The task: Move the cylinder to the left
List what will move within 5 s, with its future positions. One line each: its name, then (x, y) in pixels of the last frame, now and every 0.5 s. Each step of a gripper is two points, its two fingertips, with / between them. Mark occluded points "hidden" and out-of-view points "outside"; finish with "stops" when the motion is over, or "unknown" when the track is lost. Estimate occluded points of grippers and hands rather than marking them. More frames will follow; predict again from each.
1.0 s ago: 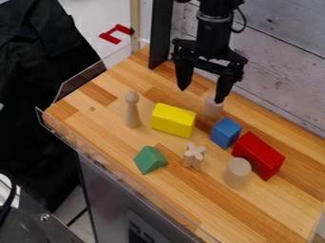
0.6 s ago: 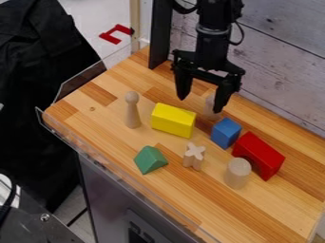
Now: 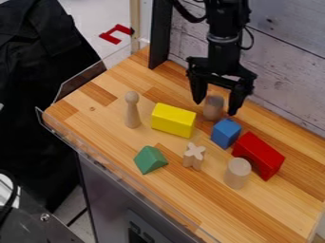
small wooden cylinder: (213, 107) (215, 107) (217, 109) (193, 95) (178, 91) (166, 88) (154, 86) (155, 86) (157, 86) stops
black robot gripper: (198, 105)/(231, 116) (201, 107)/(229, 117) (205, 109)/(227, 116) (181, 96)/(202, 101) (166, 92)/(187, 96) (154, 89)/(175, 94) (142, 87)/(162, 91) (142, 86)/(168, 91) (149, 73)/(182, 78) (163, 67)/(198, 77) (171, 80)/(206, 94)

